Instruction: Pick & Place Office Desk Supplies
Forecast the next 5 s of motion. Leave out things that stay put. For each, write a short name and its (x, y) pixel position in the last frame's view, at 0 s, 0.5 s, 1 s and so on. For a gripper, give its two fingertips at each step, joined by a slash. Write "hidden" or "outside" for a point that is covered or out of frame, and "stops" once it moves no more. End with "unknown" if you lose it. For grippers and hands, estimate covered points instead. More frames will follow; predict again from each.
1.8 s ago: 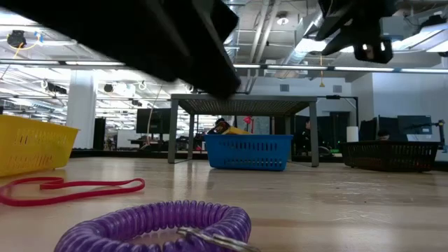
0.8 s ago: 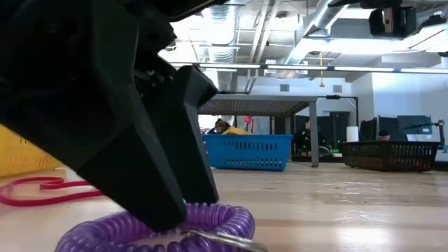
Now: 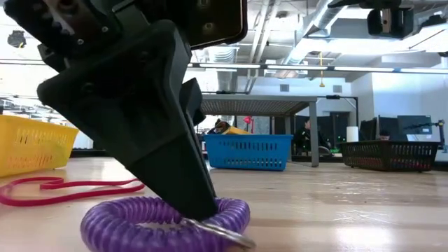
purple coil keychain: (165, 226) (142, 15) (60, 31) (0, 71) (6, 106) hidden hidden hidden hidden hidden hidden
robot's left gripper: (182, 231)/(181, 231) (173, 39)/(173, 39) (79, 37)/(79, 37) outside (9, 106)/(9, 106) (10, 122)/(10, 121) (12, 128)/(11, 127) (12, 116)/(9, 107) (70, 22)/outside (39, 87)/outside (73, 143)/outside
robot's right gripper: outside/(332, 4) outside/(334, 3) outside/(335, 4) outside/(335, 4) outside/(334, 3) outside outside outside outside outside outside

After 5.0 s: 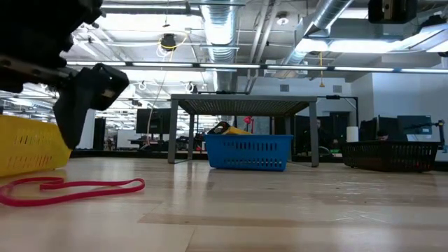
red rubber band: (67, 190) (67, 190) (67, 190) (66, 190) (62, 190) (58, 190) (59, 143) (113, 65) (131, 20) (121, 14) (122, 13)
robot's left gripper: (73, 143)/outside (78, 182)/outside (73, 178)/outside (58, 180)/outside (11, 186)/outside outside (41, 87)/(41, 87) outside outside outside outside

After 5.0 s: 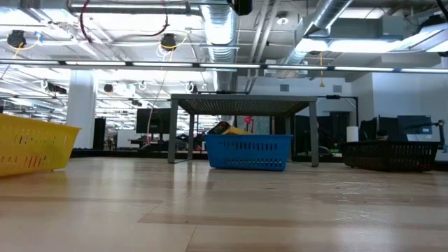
red rubber band: (122, 13) (120, 7) hidden hidden hidden (361, 39) (376, 75) (390, 114) (388, 121) (393, 126) hidden
robot's right gripper: outside outside outside outside outside outside (385, 51)/(385, 51) (381, 88)/(381, 88) (375, 103)/(375, 103) (384, 106)/(386, 106) (375, 109)/(389, 112)

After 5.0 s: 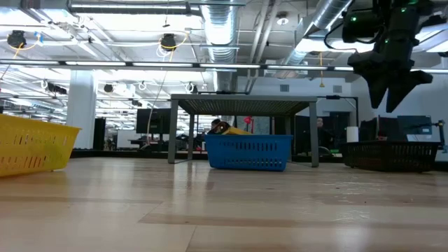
black plastic basket: (389, 155) (389, 155) (389, 155) (389, 155) (389, 155) (390, 155) (404, 155) (414, 144) (407, 122) (380, 95) (349, 67)
robot's right gripper: (375, 109)/(389, 112) (389, 101)/(394, 106) (411, 112)/(405, 116) (407, 138)/(398, 138) (395, 151)/(388, 150) (405, 164)/(400, 163) (403, 163)/(402, 163) (413, 149)/(413, 149) (402, 118)/(402, 118) (384, 96)/(384, 96) (351, 66)/(351, 66)

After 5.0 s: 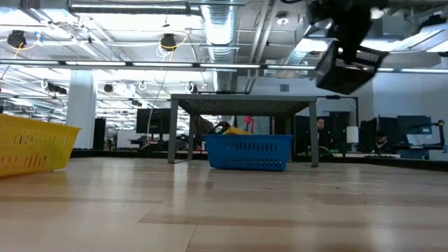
black plastic basket: (349, 67) (304, 68) (291, 79) (288, 84) (285, 85) stops
robot's right gripper: (351, 66)/(351, 66) (300, 64)/(300, 64) (289, 85)/(289, 85) (287, 87)/(287, 87) (283, 88)/(282, 88) (285, 88)/(282, 88) (273, 63)/(271, 64) (274, 24)/(264, 30) (285, 25)/(268, 33) (275, 81)/(266, 84) (278, 102)/(272, 105)

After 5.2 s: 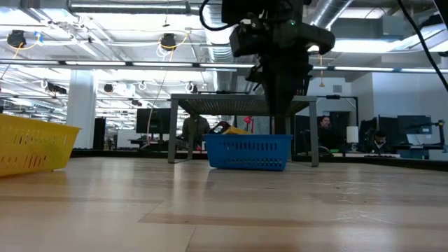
blue plastic basket: (248, 152) (248, 152) (246, 152) (242, 151) (241, 151) (237, 150) (242, 151) (261, 152) (275, 152) (262, 152) (262, 152)
robot's right gripper: (280, 112)/(274, 114) (291, 131)/(284, 132) (287, 140)/(281, 140) (280, 139)/(275, 140) (280, 139)/(278, 139) (280, 138)/(279, 139) (295, 138)/(294, 138) (314, 138)/(314, 138) (303, 136)/(303, 136) (287, 122)/(279, 121) (263, 62)/(259, 65)

